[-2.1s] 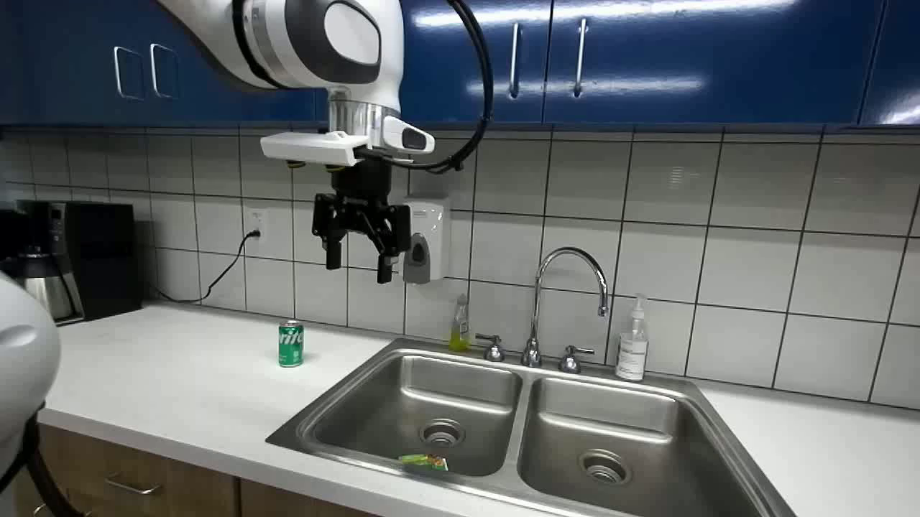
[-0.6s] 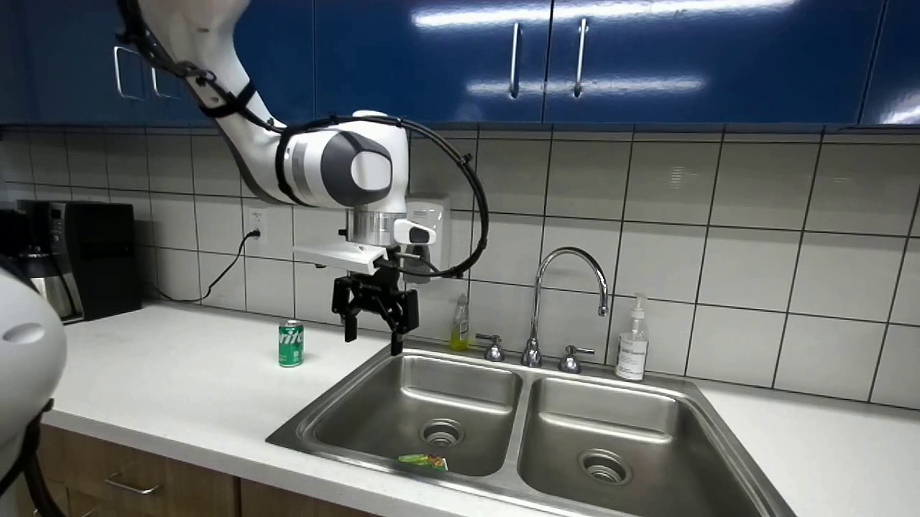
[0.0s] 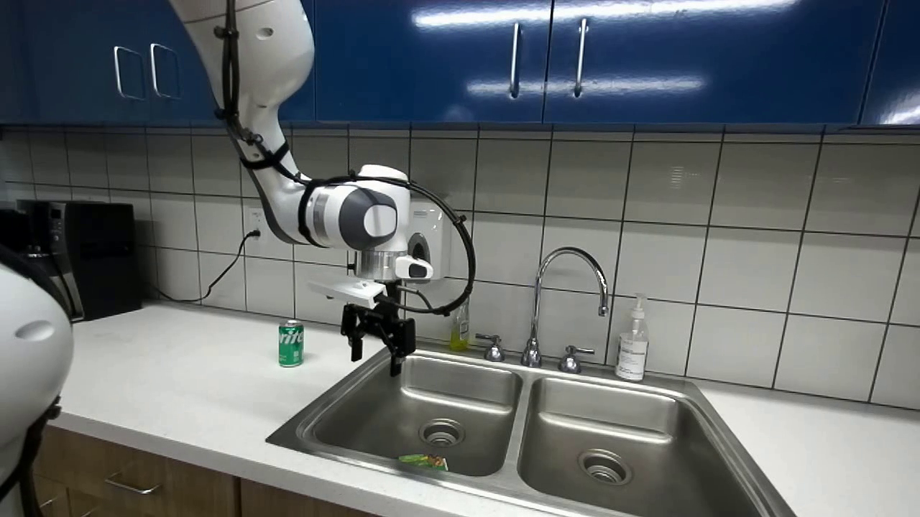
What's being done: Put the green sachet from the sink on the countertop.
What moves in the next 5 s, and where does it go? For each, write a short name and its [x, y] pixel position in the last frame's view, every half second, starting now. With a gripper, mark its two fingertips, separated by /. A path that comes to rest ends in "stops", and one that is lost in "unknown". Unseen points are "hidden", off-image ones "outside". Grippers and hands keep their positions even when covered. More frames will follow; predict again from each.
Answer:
gripper: [396, 374]/[358, 362] [402, 389]/[368, 374] [412, 410]/[381, 394] [416, 434]/[385, 417] [416, 450]/[385, 433] [419, 452]/[388, 434] [421, 451]/[390, 434] [420, 452]/[392, 433] [417, 449]/[396, 429] [421, 449]/[405, 429] [419, 456]/[406, 435]

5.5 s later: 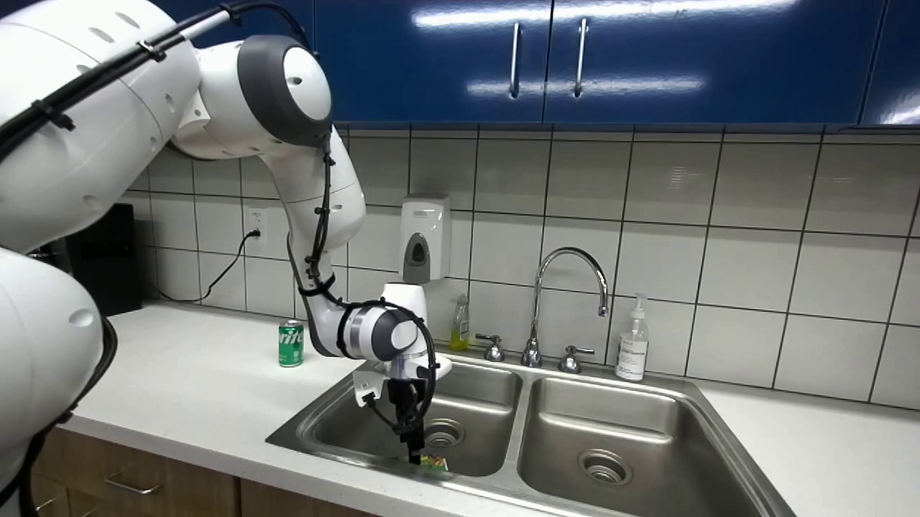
green sachet: [418, 464] [418, 464] [418, 464] [418, 464] [418, 466] [421, 463] [428, 451] [432, 436] [425, 429] [419, 412] [404, 397]
gripper: [417, 465]/[405, 443] [418, 466]/[407, 445] [418, 473]/[408, 451] [418, 477]/[409, 459] [417, 474]/[412, 465] [421, 472]/[416, 462] [427, 460]/[422, 450] [434, 441]/[429, 432] [427, 434]/[421, 426] [427, 417]/[420, 409] [411, 402]/[403, 395]

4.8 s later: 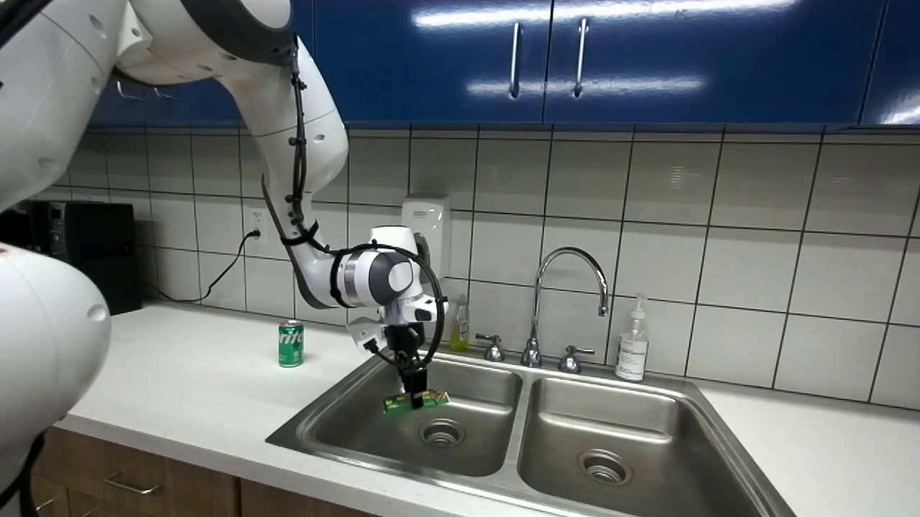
green sachet: [415, 402] [386, 390] [356, 378] [313, 369] [269, 366] [230, 368] [209, 373] [204, 378] [204, 386] stops
gripper: [420, 407]/[412, 400] [395, 396]/[386, 389] [363, 382]/[351, 376] [321, 372]/[306, 368] [280, 367]/[263, 364] [241, 371]/[222, 368] [218, 375]/[198, 372] [217, 378]/[197, 376] [216, 389]/[196, 386] [221, 392]/[193, 388] [232, 383]/[188, 377]

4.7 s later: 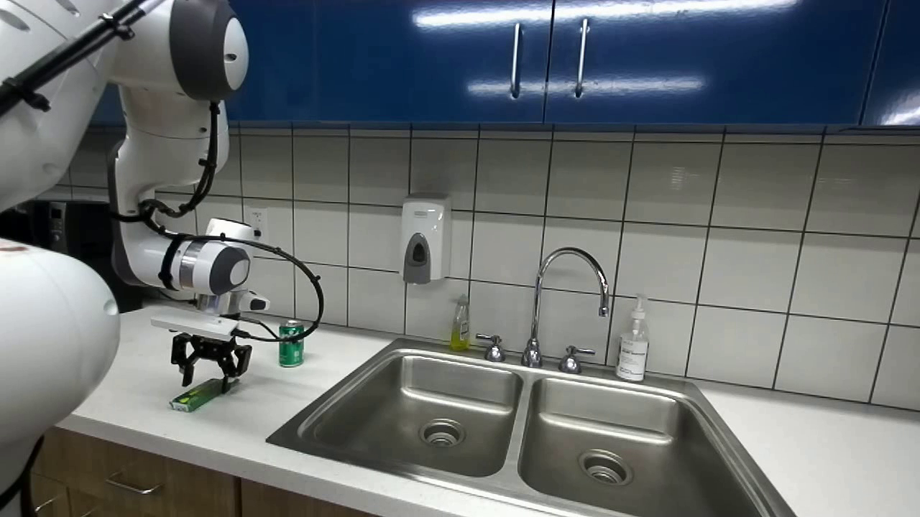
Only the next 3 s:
gripper: [225, 391]/[189, 386] [233, 377]/[189, 370] [240, 361]/[196, 355] [244, 356]/[196, 349] [245, 350]/[195, 342] stops

